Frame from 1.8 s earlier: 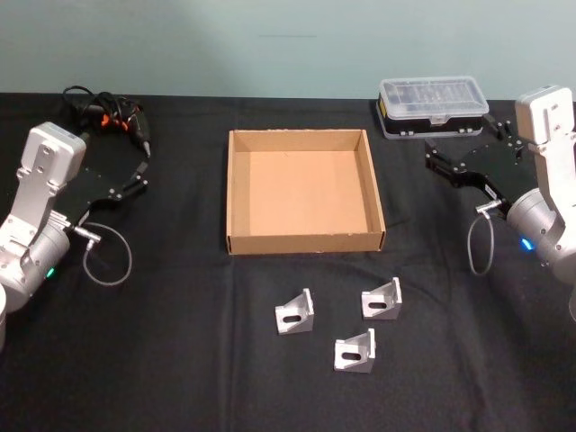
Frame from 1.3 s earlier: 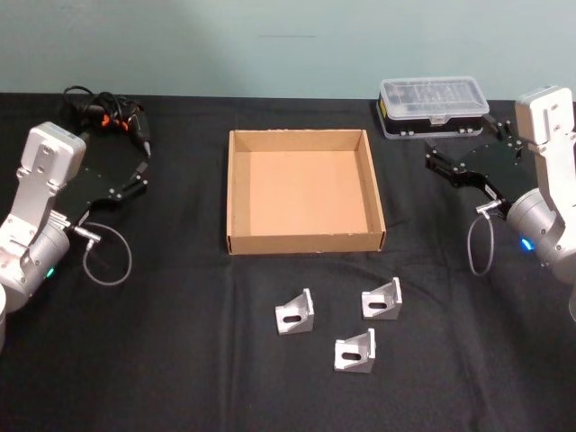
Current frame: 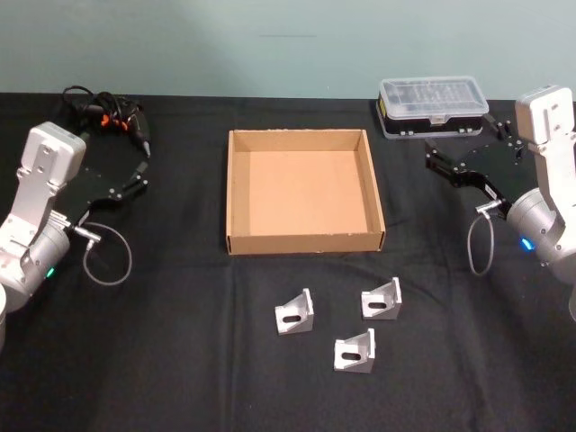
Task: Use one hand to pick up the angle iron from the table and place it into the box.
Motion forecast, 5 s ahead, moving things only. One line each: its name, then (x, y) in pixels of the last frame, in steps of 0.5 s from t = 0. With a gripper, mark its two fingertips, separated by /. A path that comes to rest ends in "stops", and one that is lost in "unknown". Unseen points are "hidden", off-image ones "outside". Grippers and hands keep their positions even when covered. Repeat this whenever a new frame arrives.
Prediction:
robot's right gripper: (429, 145)/(483, 121) (434, 141)/(488, 117) (436, 116)/(489, 84) (425, 139)/(463, 93) (410, 221)/(432, 169) (404, 283)/(417, 231) (403, 315)/(410, 260) (399, 324)/(404, 270) (389, 324)/(394, 270) (380, 332)/(384, 278) (378, 331)/(381, 282)

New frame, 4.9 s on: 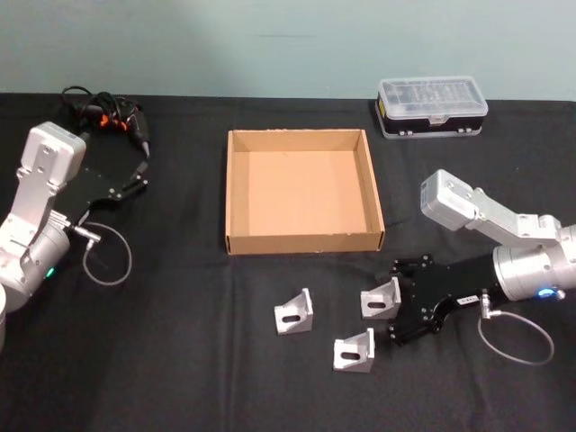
silver angle bracket: (382, 300) (381, 300) (379, 293) (366, 246) (348, 185) (333, 139) (331, 150) (328, 160) (331, 160) stops
robot's right gripper: (378, 333)/(381, 282) (377, 315)/(379, 286) (375, 311)/(378, 287) (362, 247)/(367, 222) (346, 145)/(359, 124) (322, 145)/(335, 126) (318, 160)/(331, 142) (320, 164)/(331, 146) (316, 175)/(339, 141) (320, 149)/(351, 109) (350, 134)/(384, 89)

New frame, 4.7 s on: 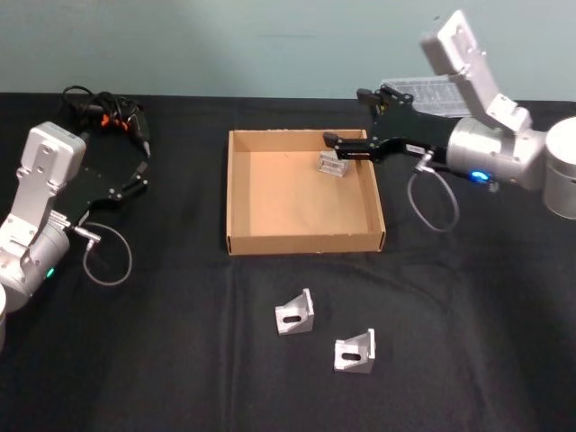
silver angle bracket: (355, 353) (355, 353) (355, 353) (355, 353) (355, 353) (355, 353) (355, 353) (355, 353) (352, 331) (348, 293) (343, 259)
robot's right gripper: (328, 139)/(360, 97) (361, 152)/(393, 105) (368, 238)/(386, 186) (367, 304)/(374, 247) (370, 341)/(371, 282) (366, 364)/(365, 304) (361, 381)/(360, 321) (362, 383)/(361, 324) (359, 367)/(358, 334) (357, 354)/(356, 326) (346, 251)/(350, 223)

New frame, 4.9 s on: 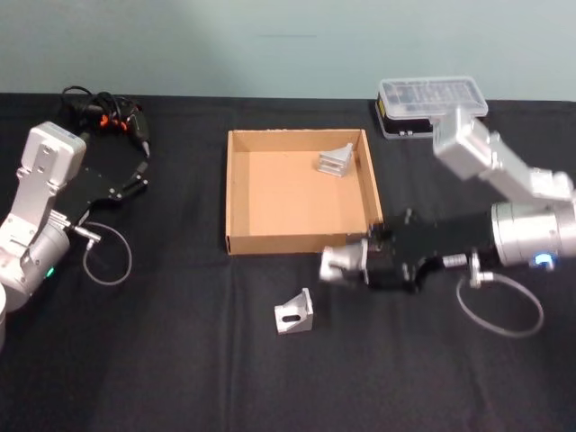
silver angle bracket: (345, 264) (338, 238) (332, 212) (328, 201) (322, 211) stops
robot's right gripper: (349, 275)/(352, 247) (328, 195)/(337, 170) (321, 194)/(331, 173) (326, 211)/(336, 191) (325, 213)/(335, 192) (319, 211)/(338, 172) (324, 178)/(349, 132) (342, 214)/(356, 158) (340, 280)/(344, 221) (330, 323)/(330, 264) (318, 329)/(319, 273)

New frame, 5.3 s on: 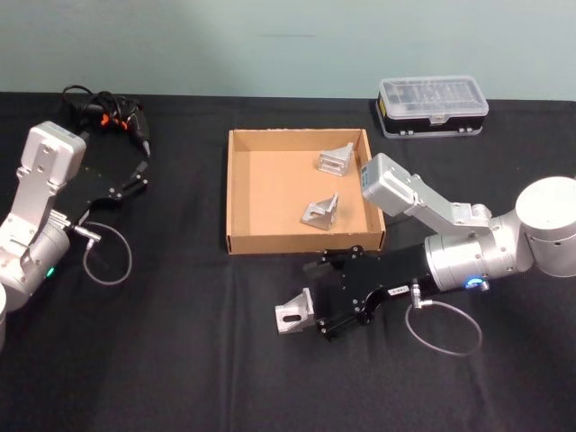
silver angle bracket: (295, 314) (295, 314) (295, 314) (295, 314) (295, 314) (295, 314) (293, 277) (291, 231) (288, 185) (284, 183) (278, 192)
robot's right gripper: (307, 329)/(309, 273) (300, 335)/(301, 280) (300, 336)/(300, 281) (297, 335)/(298, 280) (299, 336)/(300, 282) (299, 329)/(299, 290) (298, 317)/(299, 293) (294, 273)/(295, 248) (291, 184)/(299, 160) (276, 184)/(286, 163) (267, 196)/(275, 175)

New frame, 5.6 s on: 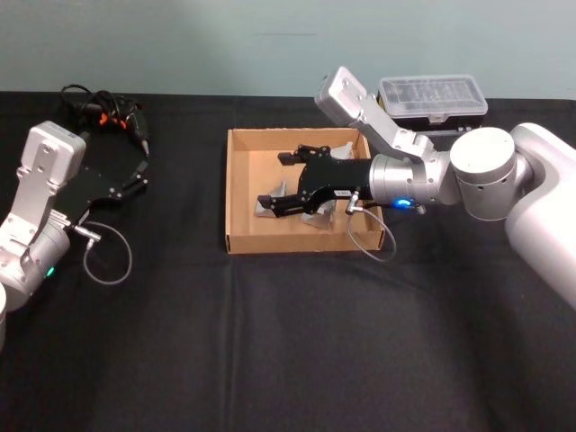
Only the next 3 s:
robot's right gripper: (264, 202)/(281, 163) (295, 158)/(327, 118) (389, 148)/(435, 120) (425, 161)/(474, 139) stops

